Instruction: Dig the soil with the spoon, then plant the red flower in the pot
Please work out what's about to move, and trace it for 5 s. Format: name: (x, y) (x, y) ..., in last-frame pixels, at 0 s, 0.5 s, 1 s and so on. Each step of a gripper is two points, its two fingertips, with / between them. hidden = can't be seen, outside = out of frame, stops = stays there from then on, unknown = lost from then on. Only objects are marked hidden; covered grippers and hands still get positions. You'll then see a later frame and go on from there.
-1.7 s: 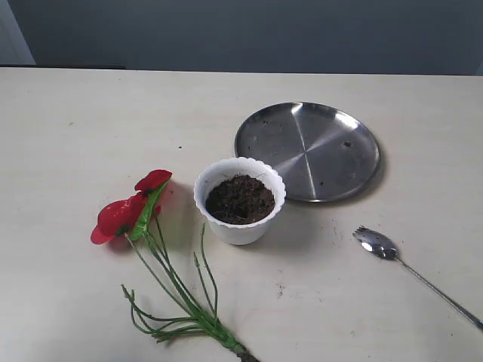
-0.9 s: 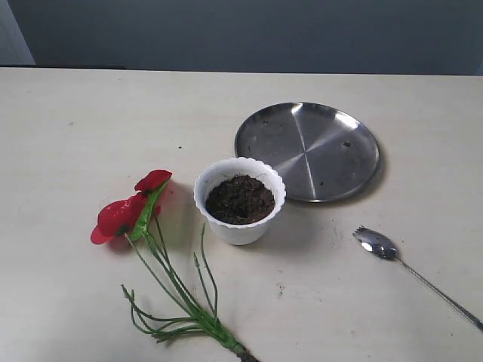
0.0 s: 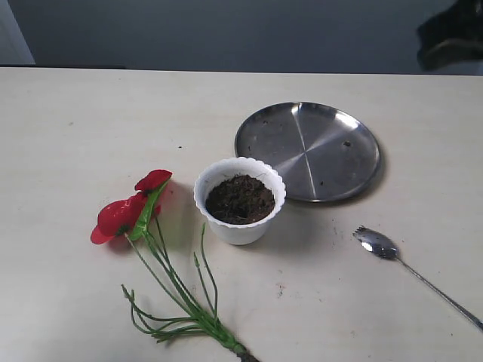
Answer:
metal spoon: (414, 272) (414, 272) (414, 272) (414, 272) (414, 272) (415, 283) (391, 204) (367, 126) hidden hidden (277, 156)
robot's right gripper: (419, 62)/(419, 62) (378, 204)/(396, 194) (393, 246)/(412, 235) (399, 269)/(417, 256) (407, 278)/(426, 266) (414, 286)/(417, 284) (403, 252)/(406, 251) (358, 126)/(360, 123) (287, 141)/(286, 138) (268, 181)/(267, 178) (268, 162)/(267, 160)

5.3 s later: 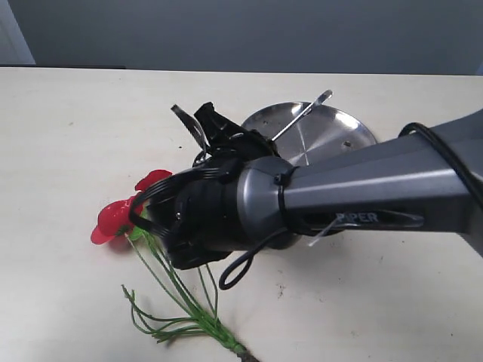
metal spoon: (275, 139) (276, 164) (291, 132) (293, 133) (292, 142) (311, 136) (298, 129) (293, 152) (294, 158) stops
robot's right gripper: (269, 149)/(267, 147) (268, 176)/(266, 174) (285, 132)/(283, 130) (279, 178)/(277, 176) (275, 160)/(273, 158) (316, 121)/(316, 118) (296, 124)/(297, 123) (291, 151)/(297, 145) (282, 101)/(301, 91) (158, 162)/(180, 148) (134, 257)/(161, 233)

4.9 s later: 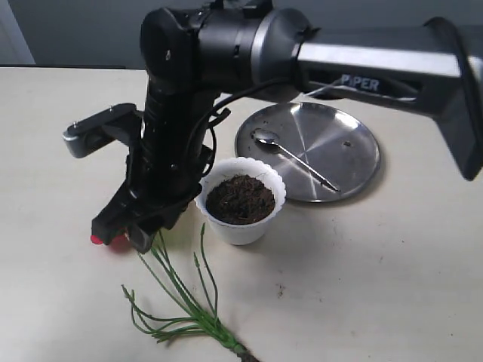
red flower with green stems: (163, 261) (160, 266) (149, 259) (151, 206) (166, 126) (182, 46) (211, 40) (233, 56) (237, 74) (237, 84) (236, 94)
robot's right gripper: (135, 247)/(162, 223) (143, 274)/(164, 254) (137, 271)/(140, 269) (114, 198)/(117, 196) (61, 3)/(65, 1) (152, 14)/(156, 12) (226, 38)/(230, 37) (232, 67)/(235, 66) (232, 107)/(235, 106) (233, 114)/(236, 114) (233, 117)/(236, 116)

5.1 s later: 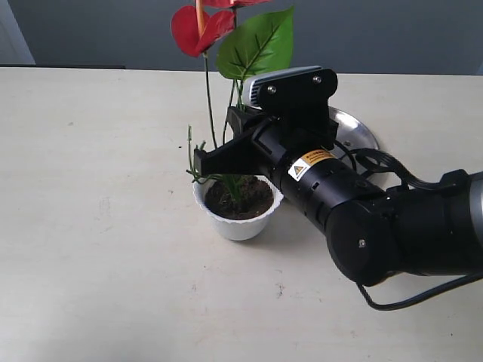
red flower with green stems: (236, 94) (236, 95) (233, 102) (239, 103) (241, 103) (251, 104) (251, 104) (274, 103) (282, 103) stops
robot's right gripper: (233, 118)/(236, 117) (235, 120)/(238, 119) (237, 128)/(240, 128) (240, 129)/(243, 128) (247, 132)/(250, 131) (251, 134)/(254, 133) (251, 134)/(254, 133) (248, 172)/(263, 168) (243, 161)/(258, 157) (242, 147)/(258, 143) (278, 143)/(278, 143)

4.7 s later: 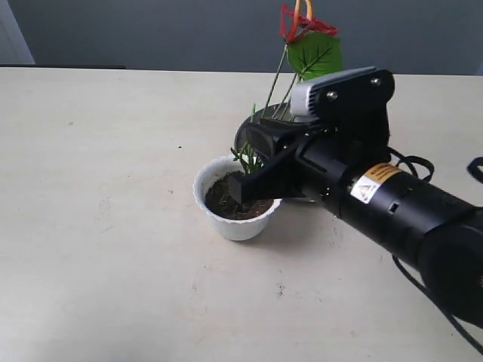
robot's right gripper: (249, 129)/(261, 125) (290, 138)/(290, 138) (356, 59)/(356, 59) (400, 39)/(400, 39) outside outside outside outside outside stops

